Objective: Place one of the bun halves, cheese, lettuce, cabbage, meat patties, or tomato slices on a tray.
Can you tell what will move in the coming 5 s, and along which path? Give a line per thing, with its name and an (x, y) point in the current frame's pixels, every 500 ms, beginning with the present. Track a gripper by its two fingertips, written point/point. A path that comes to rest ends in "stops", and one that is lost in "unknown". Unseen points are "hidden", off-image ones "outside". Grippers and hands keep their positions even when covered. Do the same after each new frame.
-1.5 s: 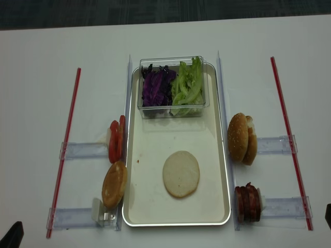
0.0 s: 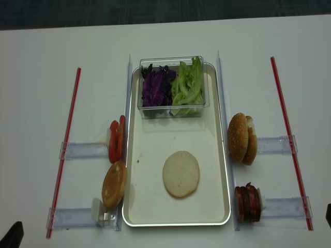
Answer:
robot's left gripper: outside outside outside outside outside outside outside/(7, 173) outside/(19, 152) outside/(30, 123) (13, 108)/(42, 108) (16, 108)/(44, 108)

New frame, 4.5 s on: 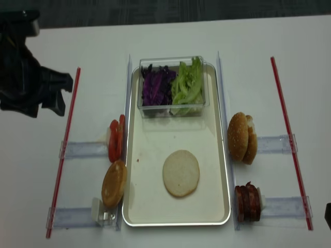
robot's left gripper: (12, 108)/(42, 108) (16, 107)/(44, 108) (20, 109)/(48, 109) (64, 108)/(91, 109) (98, 119)/(123, 121) (116, 117)/(140, 117) (110, 121)/(133, 123) (113, 126)/(134, 128) (115, 129)/(135, 131) (115, 131)/(132, 132) (117, 131)/(128, 132)

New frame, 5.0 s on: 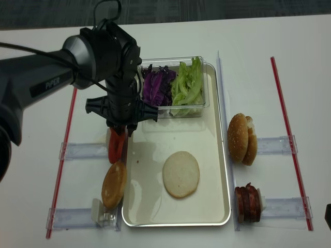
tomato slice: (122, 137) (121, 137) (120, 137) (119, 136) (117, 134) (115, 132) (112, 131) (108, 136) (111, 156) (121, 162) (144, 165)
robot's left gripper: (116, 131)/(127, 132) (114, 130)/(121, 131) (115, 131)/(120, 131) (115, 131)/(119, 131) (114, 129)/(118, 129) (111, 122)/(115, 122) (106, 117)/(110, 117) (101, 126)/(105, 127) (105, 145)/(109, 145) (119, 146)/(123, 146) (148, 151)/(152, 151)

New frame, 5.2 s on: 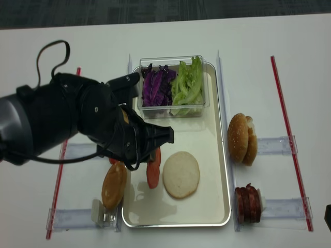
tomato slice: (154, 166) (171, 157) (177, 167) (181, 173) (183, 173) (184, 173) (185, 171) (183, 171) (180, 171) (179, 171) (177, 172)
robot's left gripper: (158, 157)/(162, 157) (181, 154)/(184, 154) (189, 157)/(192, 156) (191, 174)/(194, 172) (195, 169)/(198, 168) (196, 174)/(199, 173) (197, 171)/(200, 170) (195, 169)/(200, 167) (190, 172)/(209, 165) (190, 171)/(209, 165) (185, 169)/(205, 163)

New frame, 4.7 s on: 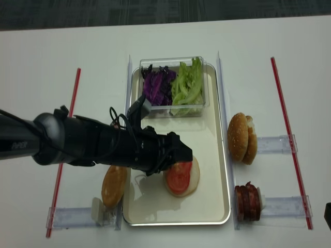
robot's left gripper: (189, 167)/(208, 161) (181, 169)/(201, 163) (178, 161)/(199, 157) (170, 165)/(193, 165) (137, 156)/(160, 161) (108, 148)/(133, 156) (84, 136)/(109, 142) (41, 126)/(67, 128) (7, 121)/(34, 121) outside/(28, 116) outside/(14, 123)

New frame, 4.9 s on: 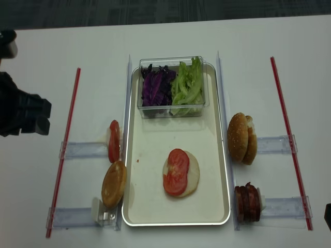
robot's left gripper: outside/(18, 125) outside/(8, 136) outside/(6, 177) outside/(11, 198) outside/(10, 206) outside/(4, 211) outside outside outside outside outside

